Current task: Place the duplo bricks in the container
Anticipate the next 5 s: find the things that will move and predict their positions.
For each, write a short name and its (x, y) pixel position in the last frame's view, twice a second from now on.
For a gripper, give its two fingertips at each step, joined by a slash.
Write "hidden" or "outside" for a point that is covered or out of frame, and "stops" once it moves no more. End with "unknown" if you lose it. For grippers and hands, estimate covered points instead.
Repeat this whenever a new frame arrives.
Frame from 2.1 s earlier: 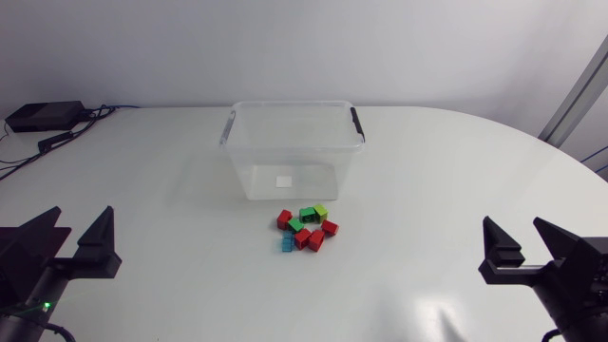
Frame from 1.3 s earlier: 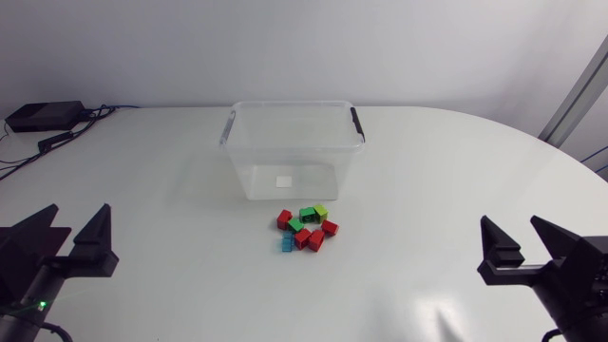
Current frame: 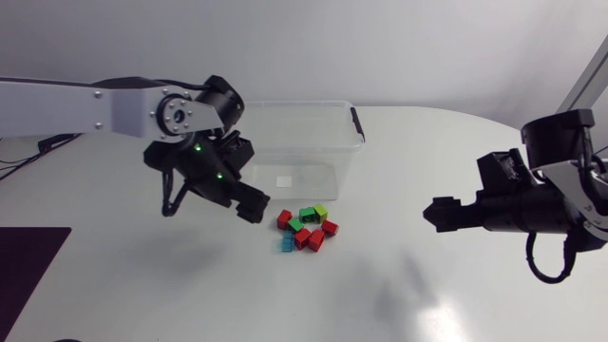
translucent blue brick: (287, 243) (287, 243) (287, 243) (278, 245) (269, 246) (268, 230) (273, 202) (276, 180) hidden hidden hidden
red brick: (330, 228) (330, 228) (330, 228) (330, 228) (330, 228) (332, 227) (336, 226) (336, 223) (322, 210) (308, 197) (299, 189)
robot's left gripper: (228, 211)/(260, 229) (262, 234)/(293, 251) (272, 234)/(294, 245) (264, 237)/(284, 246) (264, 246)/(278, 253) (254, 188)/(263, 193) (257, 121)/(266, 124) (252, 131)/(281, 140) (258, 183)/(287, 203) (281, 234)/(304, 258) (286, 235)/(306, 257)
robot's right gripper: (421, 216)/(461, 214) (403, 219)/(438, 214) (402, 227)/(437, 221) (398, 230)/(433, 222) (383, 236)/(416, 221) (341, 243)/(367, 220) (327, 239)/(348, 214) (348, 221)/(355, 213) (356, 114)/(366, 107) (325, 134)/(346, 121) (349, 173)/(384, 146)

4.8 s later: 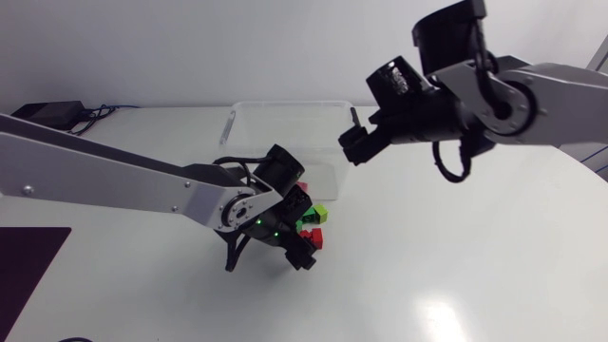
red brick: (316, 238) (316, 238) (316, 238) (316, 238) (319, 239) (336, 239) (353, 239) (371, 234) (389, 229) (380, 160) (332, 114)
red brick: (302, 239) (302, 239) (302, 239) (302, 239) (301, 239) (302, 238) (302, 237) (301, 238) (299, 239) (294, 241) (267, 153)
robot's left gripper: (285, 237)/(306, 260) (287, 234)/(304, 252) (286, 248)/(293, 256) (271, 224)/(279, 232) (255, 235)/(272, 252) (253, 235)/(271, 253) (283, 242)/(302, 262) (287, 236)/(308, 253) (291, 238)/(304, 248) (288, 245)/(295, 251) (259, 159)/(268, 163)
robot's right gripper: (337, 143)/(370, 122) (362, 212)/(397, 183) (348, 252)/(378, 222) (322, 256)/(351, 229) (312, 249)/(340, 230) (313, 240)/(326, 232) (350, 240)/(362, 233) (372, 244)/(385, 238) (387, 235)/(397, 230) (375, 162)/(385, 159) (325, 114)/(335, 111)

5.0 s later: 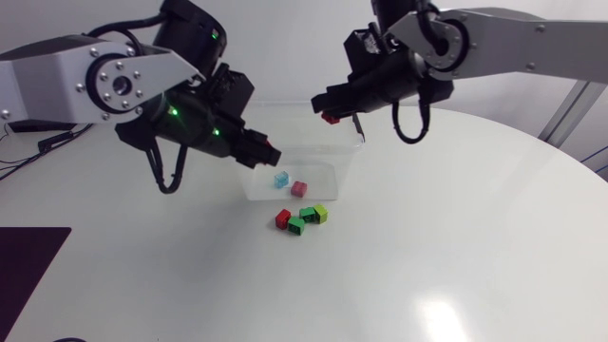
red brick: (299, 189) (283, 190) stops
red brick: (332, 114) (322, 164) (322, 164) (322, 164) hidden hidden hidden (322, 164) stops
red brick: (267, 153) (278, 103) (267, 166) (257, 163) (257, 163) (257, 163) hidden hidden hidden hidden hidden
lime green brick: (320, 213) (320, 213) (320, 213) (320, 213) hidden hidden hidden (358, 162) (339, 108) stops
robot's left gripper: (259, 159)/(268, 163) (271, 109)/(280, 111) (255, 112)/(283, 120) (218, 158)/(251, 175) (214, 196)/(244, 215) (222, 211)/(250, 232) (253, 221)/(277, 242) (269, 214)/(292, 233) (264, 200)/(286, 216) (263, 202)/(285, 219) (266, 210)/(287, 227)
robot's right gripper: (325, 114)/(335, 111) (318, 133)/(352, 123) (329, 214)/(360, 196) (321, 236)/(344, 221) (315, 222)/(331, 212) (321, 221)/(328, 216) (349, 195)/(358, 190) (361, 165)/(372, 160) (337, 121)/(347, 117) (334, 120)/(345, 116) (336, 115)/(346, 112)

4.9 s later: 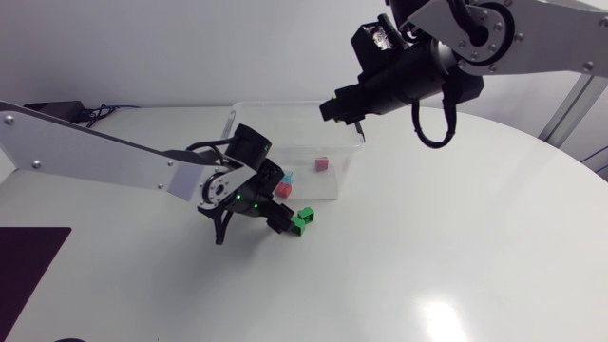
red brick: hidden (285, 220) (284, 219) (277, 187) (260, 107) (283, 150) hidden hidden hidden hidden (329, 177)
lime green brick: (337, 109) (343, 110) (335, 111) (321, 128) (300, 169) (293, 178) hidden hidden hidden hidden hidden
robot's left gripper: (265, 208)/(286, 225) (264, 216)/(285, 233) (267, 217)/(287, 234) (272, 219)/(279, 226) (252, 130)/(261, 135) (266, 125)/(283, 130) (224, 104)/(259, 111) (190, 103)/(228, 110) (190, 106)/(228, 114) (189, 108)/(227, 116) (184, 107)/(222, 115)
robot's right gripper: (335, 116)/(345, 113) (340, 115)/(350, 112) (337, 110)/(347, 107) (319, 133)/(343, 126) (318, 183)/(352, 165) (300, 243)/(327, 221) (284, 229)/(307, 212) (288, 224)/(304, 212) (296, 240)/(311, 227) (291, 238)/(305, 226) (288, 232)/(302, 220)

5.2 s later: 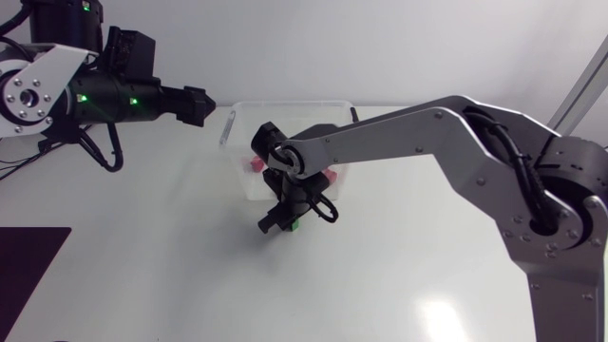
green brick: (292, 222) (311, 196) (339, 124) (319, 128) (307, 166) hidden hidden hidden hidden hidden (307, 161)
green brick: hidden (299, 204) (299, 204) (299, 204) (299, 204) (299, 204) (299, 204) (300, 205) (301, 207) (304, 200) (315, 134)
robot's left gripper: (180, 105)/(219, 114) (192, 137)/(227, 152) (248, 208)/(276, 233) (267, 206)/(297, 226) (239, 193)/(271, 212) (217, 186)/(251, 203) (212, 184)/(246, 200) stops
robot's right gripper: (288, 225)/(300, 216) (307, 210)/(315, 204) (339, 112)/(349, 109) (315, 119)/(330, 115) (309, 152)/(343, 136) (296, 227)/(325, 209) (287, 221)/(315, 207) (289, 213)/(314, 202) (292, 211)/(309, 204) (302, 217)/(314, 212) (313, 93)/(329, 91)

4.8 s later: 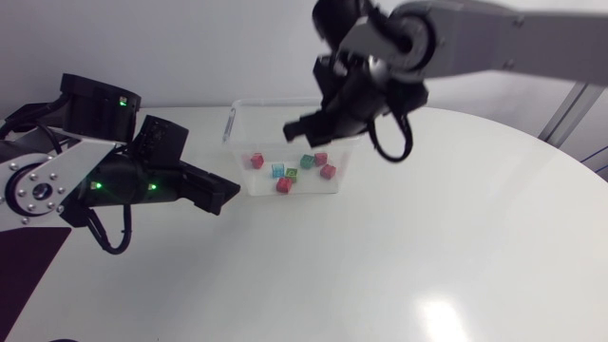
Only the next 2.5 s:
green brick: (318, 139) (307, 124) (313, 181) stops
robot's left gripper: (208, 182)/(242, 197) (203, 178)/(238, 195) (172, 169)/(209, 184) (90, 140)/(141, 152) (27, 150)/(90, 161) (10, 173)/(77, 182)
robot's right gripper: (313, 143)/(328, 139) (300, 127)/(316, 124) (336, 80)/(378, 74) (461, 119)/(513, 114) (504, 159)/(563, 155) (513, 184)/(574, 181)

